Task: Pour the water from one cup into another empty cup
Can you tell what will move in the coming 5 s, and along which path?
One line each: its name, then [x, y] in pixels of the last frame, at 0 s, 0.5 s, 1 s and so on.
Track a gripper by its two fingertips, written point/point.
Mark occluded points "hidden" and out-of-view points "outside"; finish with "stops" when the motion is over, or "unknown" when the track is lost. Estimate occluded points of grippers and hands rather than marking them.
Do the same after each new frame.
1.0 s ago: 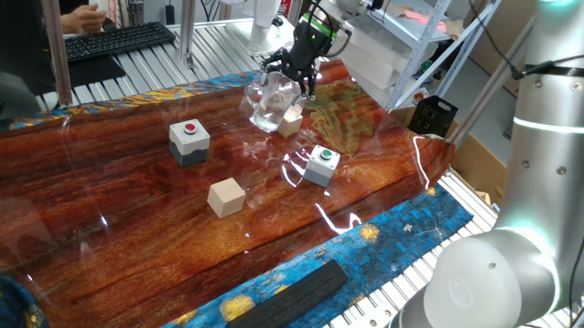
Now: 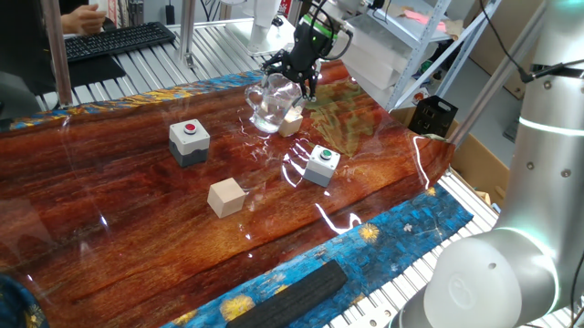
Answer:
clear glass mug with handle: [273, 102] [273, 102] [272, 103] [272, 103] [271, 104] [270, 109] [269, 115] [269, 123] [267, 128] [262, 134] [257, 138]
gripper: [262, 90]/[291, 108] [261, 90]/[291, 107] [260, 91]/[291, 105] [260, 93]/[292, 105] [259, 96]/[291, 105] [258, 103]/[290, 108] [258, 110]/[290, 113] [257, 117]/[289, 119] [255, 122]/[286, 123] [248, 128]/[279, 129] [243, 135]/[273, 134]

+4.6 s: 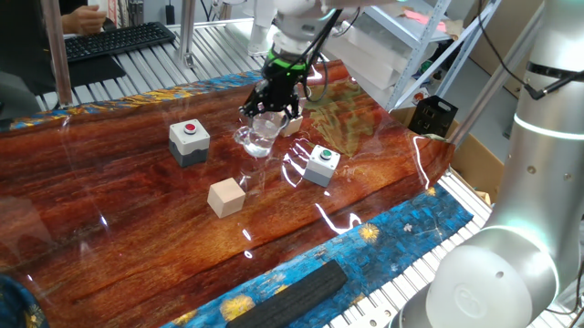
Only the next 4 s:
clear glass mug with handle: [261, 135] [256, 139] [252, 143] stops
gripper: [248, 129]/[279, 130] [242, 135]/[272, 135] [239, 138]/[269, 136] [239, 138]/[269, 136] [238, 136]/[268, 135] [238, 136]/[268, 135] [236, 135]/[270, 134] [237, 133]/[272, 131] [242, 128]/[278, 127]

